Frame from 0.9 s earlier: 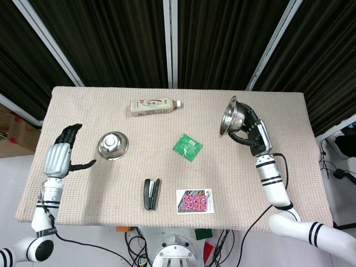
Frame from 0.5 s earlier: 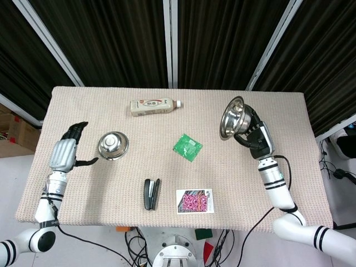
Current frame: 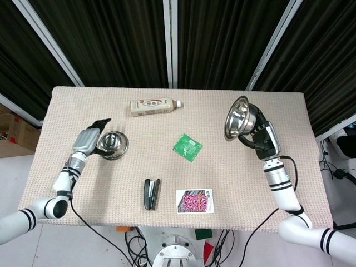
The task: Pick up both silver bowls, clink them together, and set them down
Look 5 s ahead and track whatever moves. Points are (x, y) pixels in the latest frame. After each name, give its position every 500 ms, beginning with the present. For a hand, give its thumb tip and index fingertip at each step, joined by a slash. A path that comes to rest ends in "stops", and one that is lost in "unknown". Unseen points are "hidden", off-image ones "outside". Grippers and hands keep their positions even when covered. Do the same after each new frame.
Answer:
silver metal bowl: (113, 146) (113, 146) (113, 146) (117, 133) (133, 125) (161, 126) (168, 120) (167, 118) (166, 114) (163, 113) (157, 109)
silver metal bowl: (240, 118) (240, 119) (241, 119) (239, 120) (219, 129) (196, 126) (182, 122) (182, 119) (180, 117) (186, 114) (186, 112)
left robot hand: (113, 152)/(111, 119) (113, 154)/(117, 125) (115, 154)/(117, 132) (118, 144)/(115, 119) (131, 137)/(133, 110) (159, 138)/(162, 110) (166, 133)/(165, 104) (165, 131)/(163, 102) (164, 129)/(163, 100) (161, 127)/(159, 99) (154, 122)/(151, 95)
right robot hand: (239, 136)/(249, 105) (240, 137)/(249, 106) (240, 136)/(251, 106) (238, 137)/(248, 107) (217, 144)/(226, 117) (196, 142)/(202, 114) (181, 137)/(186, 110) (179, 134)/(185, 107) (177, 131)/(184, 105) (185, 128)/(192, 102) (185, 126)/(192, 100)

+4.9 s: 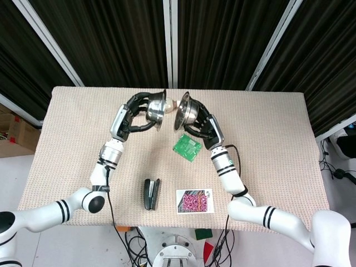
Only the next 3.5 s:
silver metal bowl: (157, 109) (156, 108) (155, 108) (151, 109) (116, 126) (104, 134) (109, 139) (115, 141)
silver metal bowl: (186, 112) (185, 111) (183, 111) (185, 111) (229, 129) (245, 142) (246, 150) (243, 152)
left robot hand: (155, 122)/(151, 95) (154, 121)/(150, 94) (154, 121)/(150, 93) (149, 122)/(145, 95) (117, 139)/(110, 113) (106, 146)/(103, 120) (103, 150)/(101, 118) (94, 148)/(81, 113)
right robot hand: (185, 126)/(192, 100) (184, 125)/(192, 100) (182, 125)/(189, 99) (184, 126)/(191, 100) (225, 142)/(233, 116) (241, 155)/(248, 128) (248, 161)/(256, 130) (253, 164)/(265, 130)

